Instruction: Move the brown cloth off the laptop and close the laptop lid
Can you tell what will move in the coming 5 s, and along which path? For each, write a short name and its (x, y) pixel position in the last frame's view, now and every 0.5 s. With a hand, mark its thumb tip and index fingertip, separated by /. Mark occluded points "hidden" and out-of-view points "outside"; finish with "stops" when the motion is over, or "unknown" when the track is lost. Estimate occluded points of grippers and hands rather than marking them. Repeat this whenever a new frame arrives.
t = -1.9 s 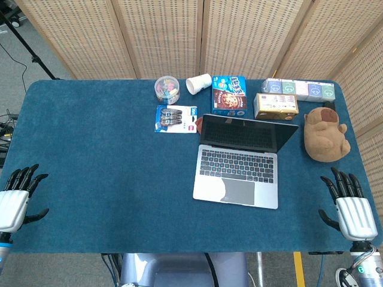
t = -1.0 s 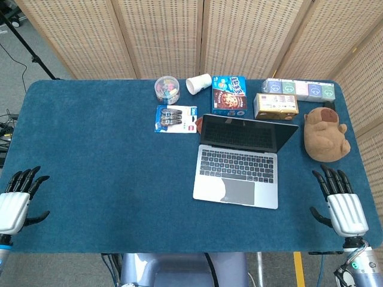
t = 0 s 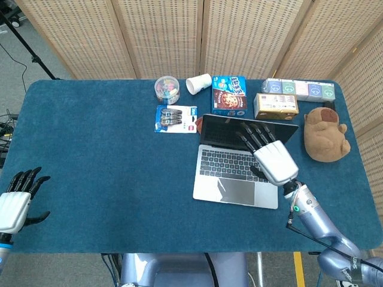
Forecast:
silver laptop: (240, 161) (240, 161) (240, 161) (240, 161) (240, 163) (240, 164) (240, 165) (239, 167) (239, 168) (239, 169) (238, 175)
left hand: (50, 212)/(50, 177) (55, 215)/(57, 180) (60, 217)/(65, 182) (64, 219)/(70, 185) (66, 221)/(74, 187) (69, 222)/(76, 189) (71, 224)/(79, 190) (71, 224)/(79, 191) (72, 226)/(81, 192) (73, 227)/(82, 193) (74, 229)/(84, 195)
right hand: (251, 167)/(236, 133) (235, 157)/(218, 127) (248, 133)/(232, 103) (251, 142)/(236, 114) (253, 150)/(236, 120) (252, 152)/(234, 120) (252, 153)/(234, 122) (252, 158)/(235, 128) (253, 161)/(235, 129) (255, 165)/(237, 133) (260, 176)/(243, 144)

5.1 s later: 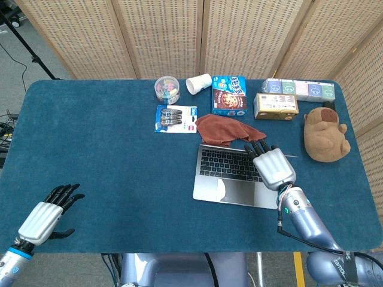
left hand: (75, 230)/(84, 196) (74, 230)/(85, 197) (72, 231)/(83, 197) (68, 232)/(79, 198) (66, 232)/(77, 199) (65, 232)/(76, 199) (63, 234)/(75, 200) (62, 235)/(74, 202) (63, 235)/(75, 202) (63, 235)/(74, 202) (64, 232)/(75, 199)
right hand: (261, 178)/(245, 146) (265, 188)/(251, 157) (267, 199)/(253, 165) (269, 210)/(252, 177) (271, 220)/(252, 185) (272, 230)/(253, 193) (271, 236)/(252, 200) (269, 239)/(251, 205) (267, 242)/(250, 207) (267, 242)/(250, 207) (267, 230)/(250, 195)

